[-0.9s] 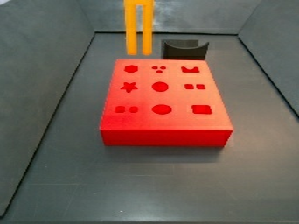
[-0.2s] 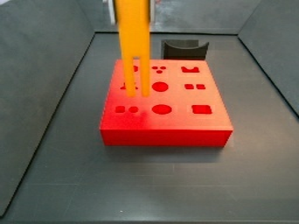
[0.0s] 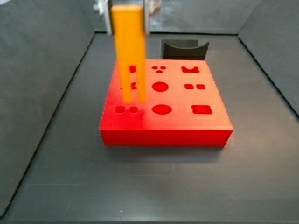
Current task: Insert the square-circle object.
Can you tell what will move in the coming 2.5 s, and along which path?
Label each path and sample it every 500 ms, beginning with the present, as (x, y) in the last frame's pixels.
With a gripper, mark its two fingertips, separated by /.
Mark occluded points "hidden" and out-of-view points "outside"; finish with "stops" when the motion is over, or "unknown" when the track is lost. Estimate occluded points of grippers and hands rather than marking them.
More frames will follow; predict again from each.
orange two-pronged peg: (131, 53) (124, 65) (122, 68) (123, 75) (126, 86) (128, 95)
robot gripper: (111, 36)/(147, 35) (105, 49)/(139, 48) (103, 51)/(137, 51) (105, 58)/(138, 58) (109, 70)/(140, 71) (113, 80)/(143, 81)

